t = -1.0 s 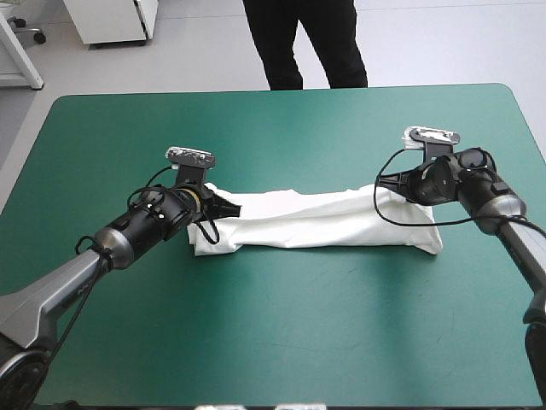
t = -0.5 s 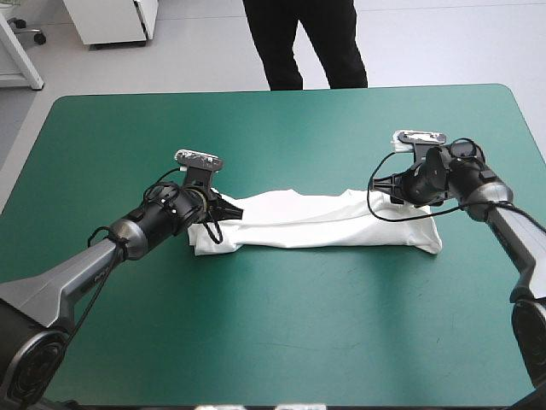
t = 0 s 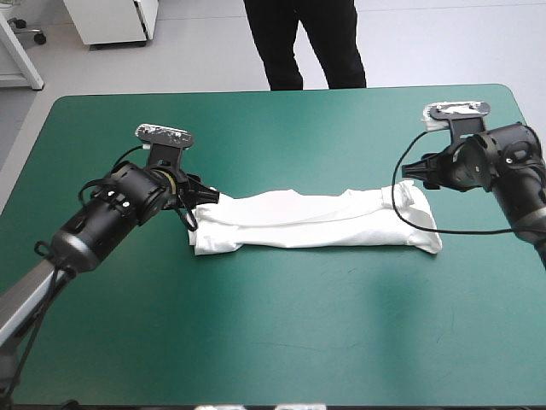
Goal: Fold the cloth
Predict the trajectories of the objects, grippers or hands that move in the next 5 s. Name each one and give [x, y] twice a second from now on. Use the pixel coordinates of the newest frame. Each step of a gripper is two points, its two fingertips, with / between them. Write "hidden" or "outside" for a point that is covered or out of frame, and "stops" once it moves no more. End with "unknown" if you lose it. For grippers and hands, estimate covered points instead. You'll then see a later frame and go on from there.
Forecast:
white cloth: [317, 220] [317, 220] [317, 220] [317, 220] [317, 220] [316, 219] [314, 215] [315, 210] [310, 205] [281, 203] [258, 214]
left gripper: [219, 194]/[217, 202] [268, 214]/[264, 223] [305, 220]/[301, 227] [326, 225]/[322, 232] [330, 227]/[326, 234] [330, 227]/[326, 234] [330, 227]/[326, 234] [330, 228]/[326, 235] [313, 210]/[309, 217] [273, 188]/[267, 197] [252, 180]/[246, 190]
right gripper: [402, 175]/[404, 167] [453, 175]/[454, 167] [441, 191]/[443, 177] [425, 201]/[431, 186] [404, 213]/[413, 204] [390, 221]/[394, 216] [390, 207]/[393, 203] [391, 192]/[394, 187] [381, 181]/[384, 176] [325, 174]/[327, 169] [254, 193]/[256, 189]

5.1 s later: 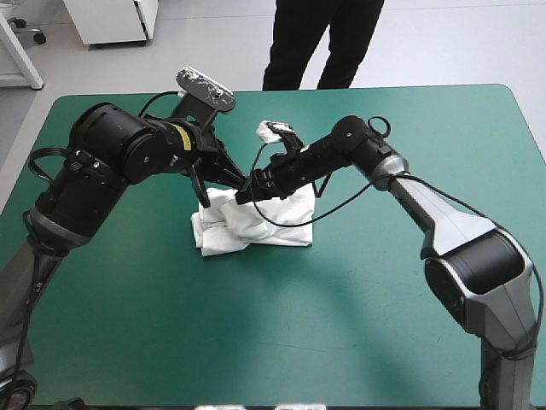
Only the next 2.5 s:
white cloth: [253, 218] [253, 216] [253, 216] [253, 216] [268, 215] [361, 208]
left gripper: [249, 179]/[243, 189] [242, 176]/[235, 188] [216, 169]/[208, 182] [200, 164]/[192, 178] stops
right gripper: [236, 200]/[239, 196] [266, 179]/[272, 166] [335, 178]/[336, 162] [301, 207]/[309, 193] [303, 207]/[307, 199] [386, 189]/[390, 184]

